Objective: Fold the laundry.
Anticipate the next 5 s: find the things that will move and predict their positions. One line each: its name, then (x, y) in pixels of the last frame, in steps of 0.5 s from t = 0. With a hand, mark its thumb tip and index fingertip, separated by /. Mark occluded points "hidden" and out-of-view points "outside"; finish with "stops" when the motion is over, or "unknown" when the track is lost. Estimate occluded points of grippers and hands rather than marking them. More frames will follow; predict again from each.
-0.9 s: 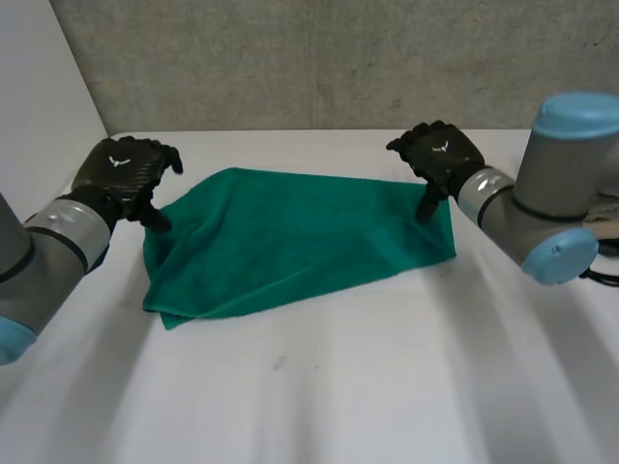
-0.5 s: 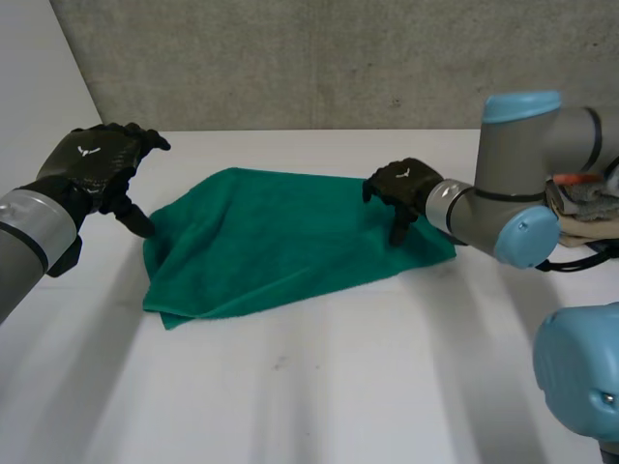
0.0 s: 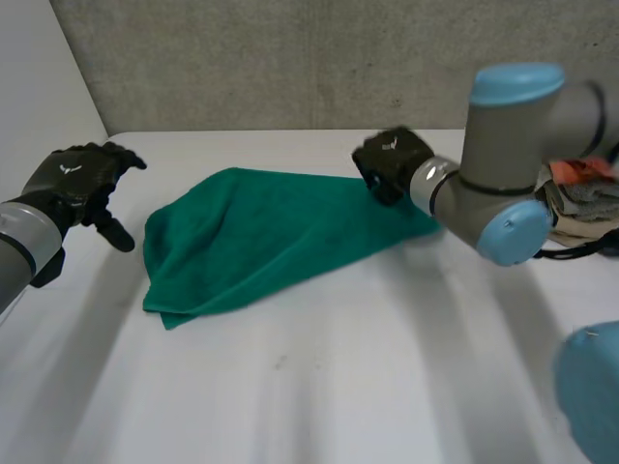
green towel: (277, 234) (300, 201) (325, 173) (340, 175) (340, 223) (340, 246) (343, 243) (369, 215) (342, 99) (317, 76) (329, 220)
left robot hand: (130, 247)/(144, 167) (121, 312)/(149, 245) (193, 300)/(205, 237) (228, 304)/(234, 242) (204, 330)/(225, 268) (195, 328)/(217, 280) (198, 293)/(213, 271) (112, 172)/(121, 151) outside (80, 46)/(90, 43) (147, 227)/(155, 210)
right robot hand: (385, 200)/(371, 188) (406, 102)/(392, 77) (423, 40)/(407, 29) (436, 30)/(421, 22) (445, 98)/(432, 77) (446, 142)/(432, 117) (445, 151)/(431, 126) (546, 126)/(527, 103) outside (535, 68)/(523, 48) (492, 254)/(477, 232)

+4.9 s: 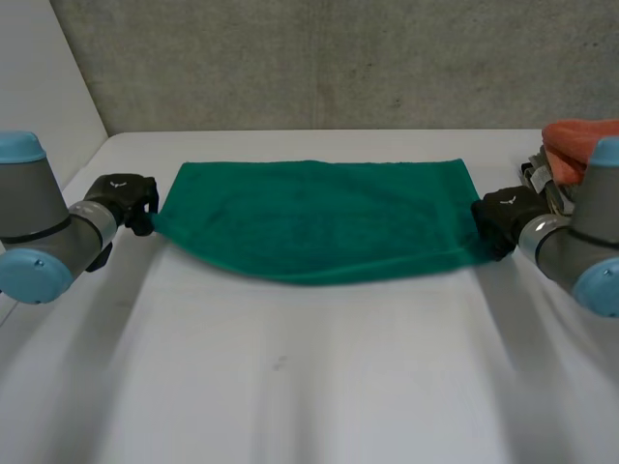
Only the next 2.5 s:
green towel: (325, 218) (343, 226) (343, 226) (339, 225) (337, 246) (342, 280)
left robot hand: (147, 230)/(155, 214) (148, 213)/(157, 196) (147, 214)/(155, 197) (145, 219)/(154, 202) (135, 255)/(146, 237) (121, 299)/(135, 279)
right robot hand: (495, 256)/(482, 238) (482, 245)/(458, 209) (482, 278)/(465, 241) (487, 289)/(475, 258) (512, 279)/(496, 260) (540, 286)/(517, 268)

